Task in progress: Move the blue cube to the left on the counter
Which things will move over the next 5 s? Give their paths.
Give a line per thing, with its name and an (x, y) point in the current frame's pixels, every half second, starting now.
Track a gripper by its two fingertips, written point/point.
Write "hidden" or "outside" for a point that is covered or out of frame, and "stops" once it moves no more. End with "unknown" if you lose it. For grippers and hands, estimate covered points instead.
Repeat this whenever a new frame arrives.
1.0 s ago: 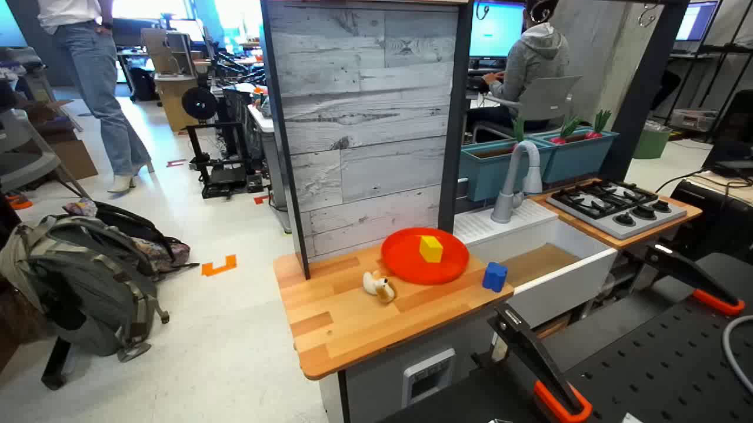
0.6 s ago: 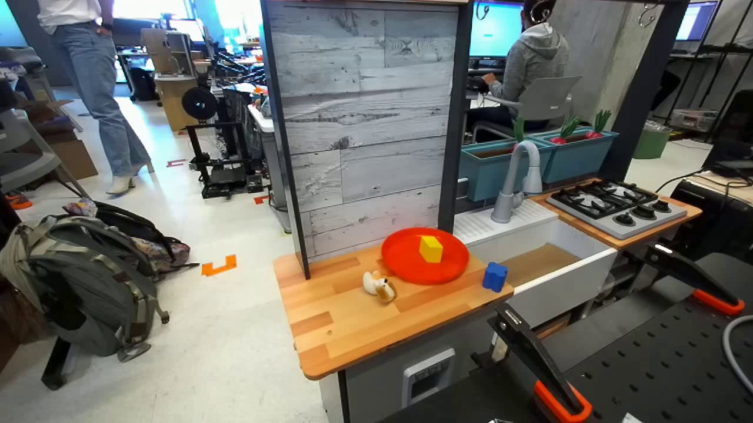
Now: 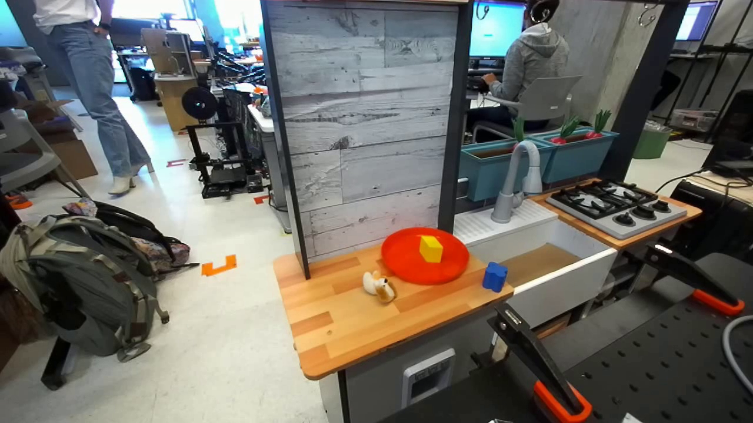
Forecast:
blue cube: (494, 277) (494, 277) (494, 277) (494, 277) (494, 276) (495, 274) (495, 271) (498, 269) (471, 261) (431, 273) (409, 288)
gripper: outside (633, 124)/(611, 142) (625, 132)/(601, 150) (579, 199)/(557, 222) (536, 244)/(516, 270) (514, 262)/(498, 284) (507, 270)/(499, 281) (509, 268)/(502, 279) (485, 259)/(479, 272) (435, 266)/(429, 282) (418, 289)/(412, 305)

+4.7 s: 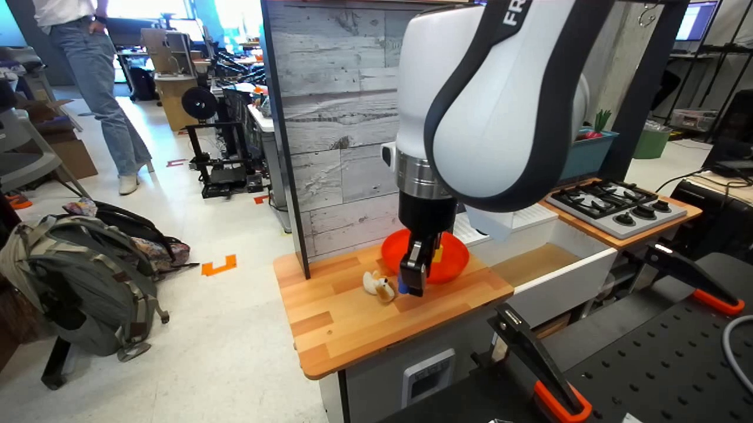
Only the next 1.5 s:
blue cube: (411, 282) (407, 293) (404, 303) (404, 303)
gripper: (422, 277)/(416, 294) (418, 297)/(412, 313) (417, 294)/(409, 315) (418, 283)/(405, 319)

